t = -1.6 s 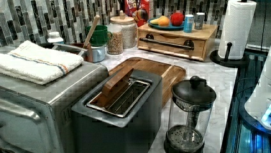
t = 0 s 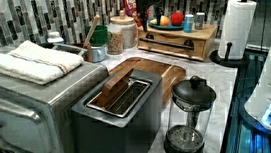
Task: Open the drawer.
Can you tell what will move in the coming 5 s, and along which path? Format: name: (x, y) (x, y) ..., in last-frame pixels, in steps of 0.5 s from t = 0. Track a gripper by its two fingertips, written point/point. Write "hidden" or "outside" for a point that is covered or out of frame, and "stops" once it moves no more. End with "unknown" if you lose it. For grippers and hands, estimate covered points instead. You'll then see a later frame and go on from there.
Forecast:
wooden drawer with black handle: (176, 40) (176, 40) (176, 40) (176, 40) (176, 40) (176, 40) (176, 40) (176, 40) (176, 40) (174, 41) (168, 46)
black robot gripper: (145, 31)/(159, 25) (160, 34)/(170, 26) (158, 30)/(167, 23) (151, 29)/(160, 21) (154, 38)/(161, 29) (161, 48)/(167, 38) (162, 54)/(169, 44) (161, 55)/(171, 45) (157, 53)/(168, 44) (151, 56)/(164, 47) (141, 63)/(155, 53)

